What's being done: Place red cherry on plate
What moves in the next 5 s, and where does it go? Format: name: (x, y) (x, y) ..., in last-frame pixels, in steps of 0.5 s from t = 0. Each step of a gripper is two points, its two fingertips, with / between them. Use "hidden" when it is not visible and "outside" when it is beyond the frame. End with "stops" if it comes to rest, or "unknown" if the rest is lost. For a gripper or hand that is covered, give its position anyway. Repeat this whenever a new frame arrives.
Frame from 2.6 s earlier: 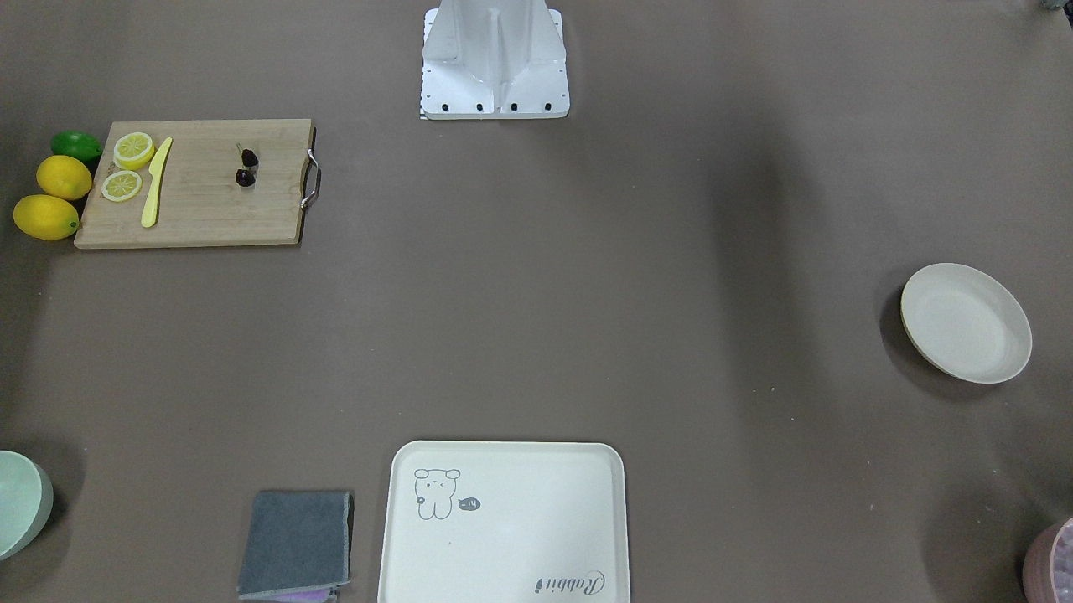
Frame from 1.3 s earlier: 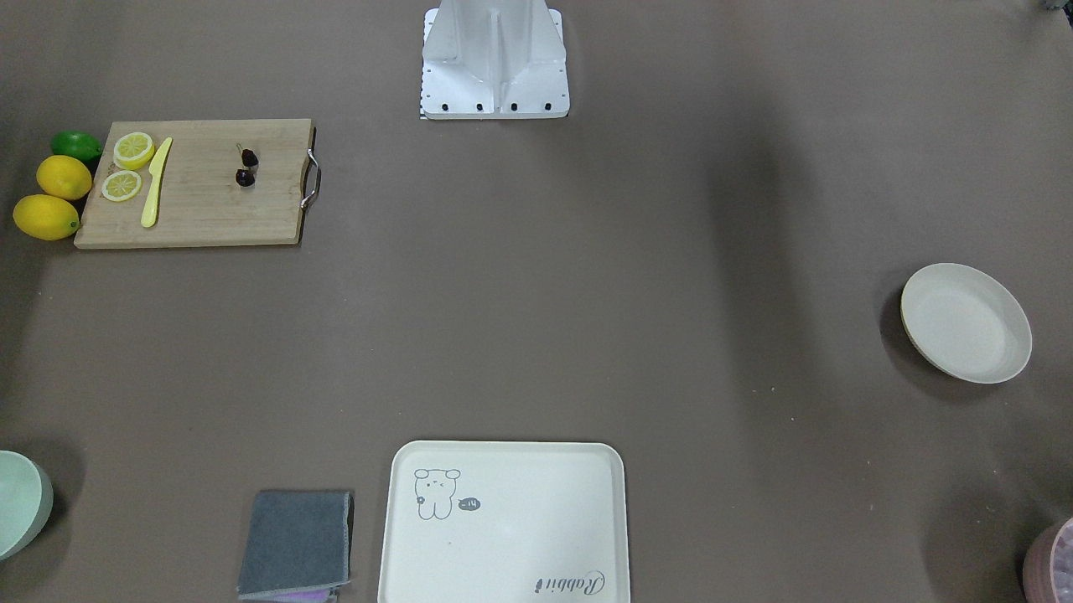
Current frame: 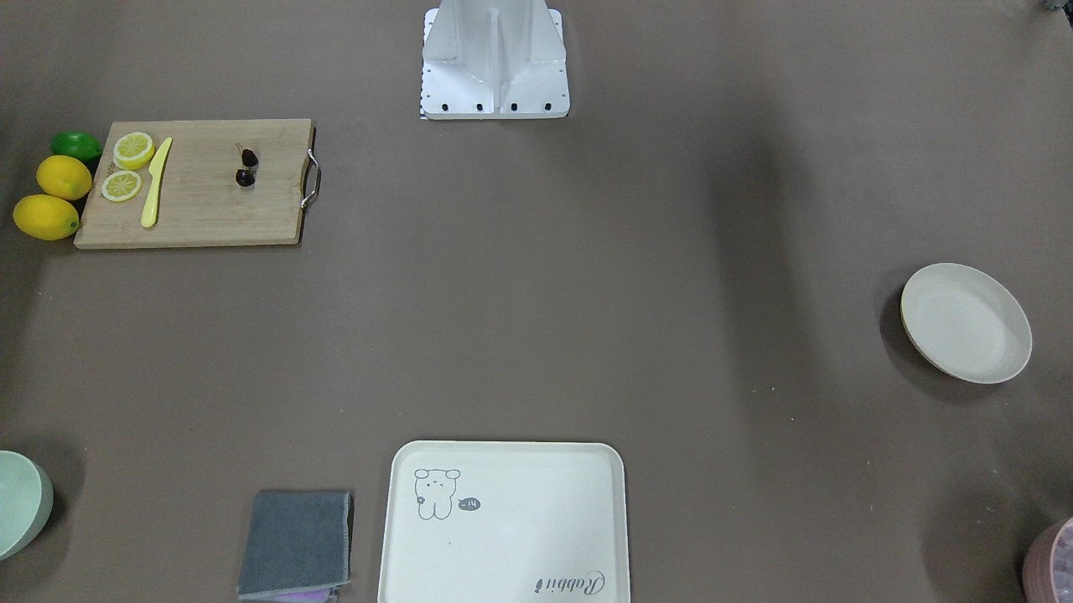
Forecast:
robot's left gripper: outside outside outside outside outside outside outside/(1047, 285) (1048, 308)/(995, 298) (1038, 307)/(986, 297) (1021, 305)/(992, 300) (1025, 306)/(1020, 305)

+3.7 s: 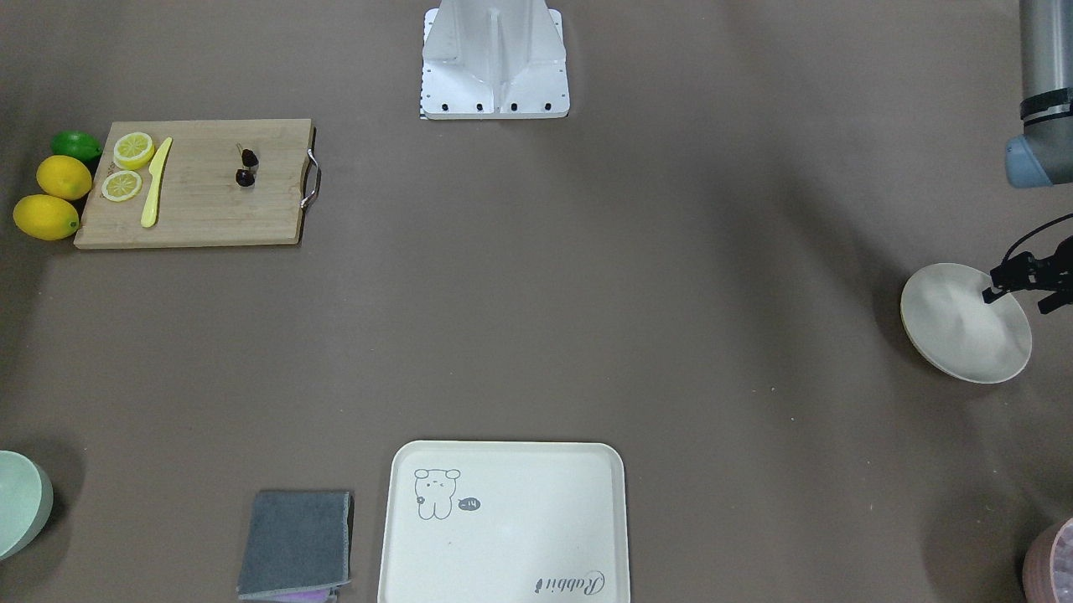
round cream plate: (967, 323) (973, 322) (979, 320) (981, 321) (959, 348) (853, 350) (617, 316) (529, 296) (516, 282) (503, 270) (503, 270)
robot's left gripper: (1042, 309)/(989, 299) (1033, 306)/(987, 297) (1010, 302)/(1002, 301) (1057, 319)/(1054, 319) (1056, 346)/(1053, 346) (833, 332)/(831, 333) (627, 297)/(625, 298) (569, 265)/(568, 265) (564, 256)/(560, 257) (607, 276)/(566, 276) (690, 320)/(634, 319)
robot's right gripper: outside outside outside outside outside outside outside outside outside outside (107, 210)/(41, 210)

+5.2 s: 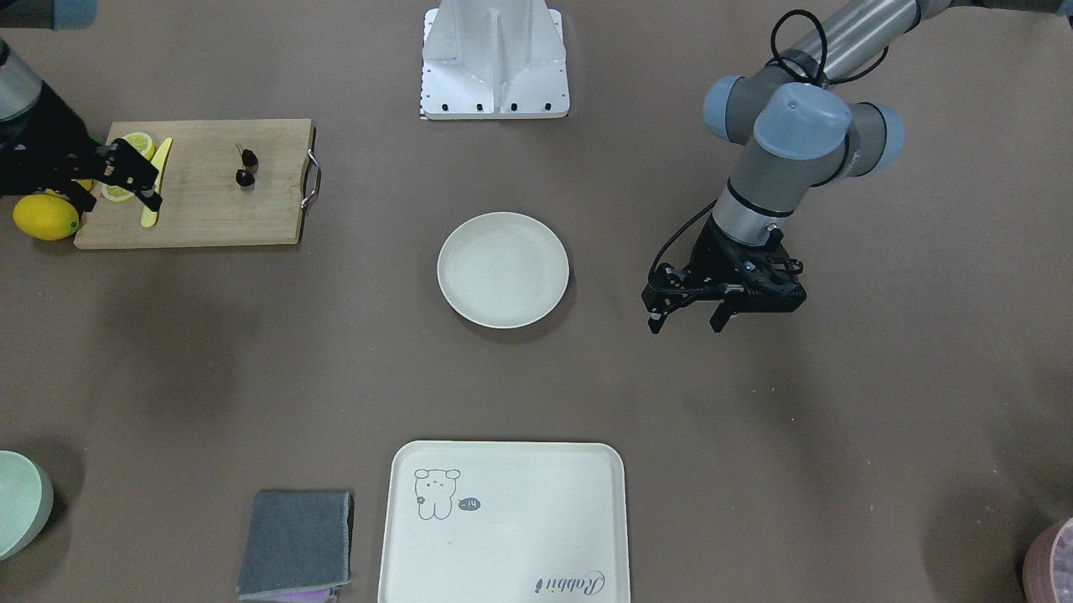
pair of dark red cherries: (246, 168) (246, 168) (246, 168) (246, 168) (248, 167) (254, 166) (349, 203) (426, 229) (483, 245) (503, 251) (503, 251)
robot's left gripper: (713, 329)/(656, 329) (742, 337)/(685, 339) (744, 336)/(686, 337) (739, 331)/(681, 331) (735, 330)/(677, 330) (744, 335)/(685, 333) (823, 354)/(757, 348) (923, 362)/(854, 354) (945, 364)/(875, 356) (948, 364)/(878, 356) (1031, 352)/(957, 341)
robot's right gripper: (158, 207)/(96, 207) (252, 181)/(196, 182) (269, 160)/(216, 162) (264, 156)/(223, 157) (241, 153)/(240, 153) (245, 152)/(244, 152) (335, 187)/(333, 187) (445, 230)/(444, 230) (496, 237)/(495, 237) (512, 234)/(485, 237) (422, 253)/(357, 259)

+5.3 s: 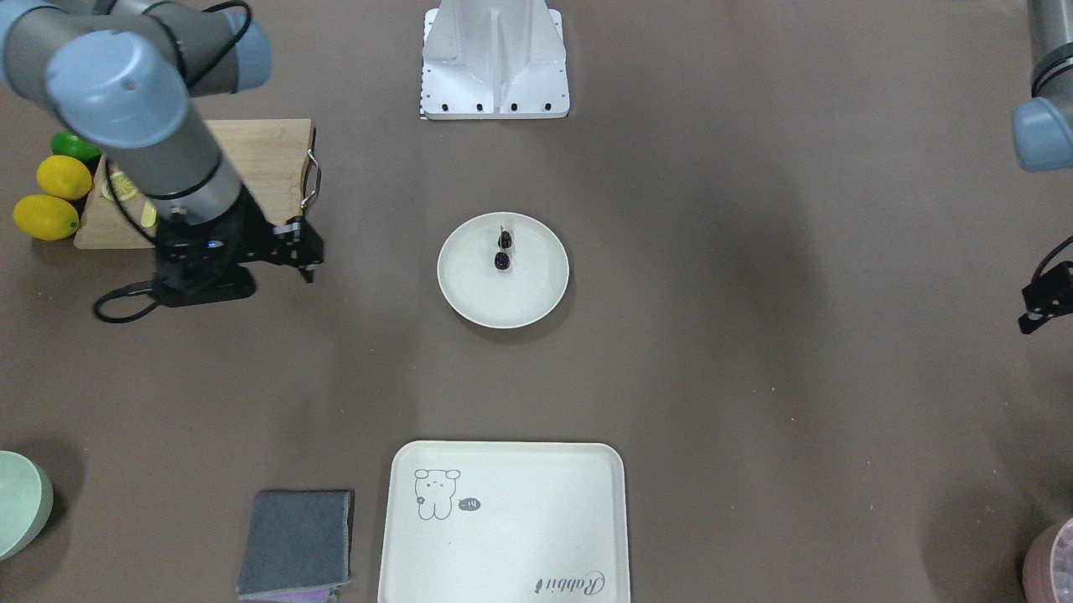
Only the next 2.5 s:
robot's left gripper: outside/(1065, 318) outside outside outside stops
robot's right gripper: (233, 288)/(157, 299) outside outside outside stops

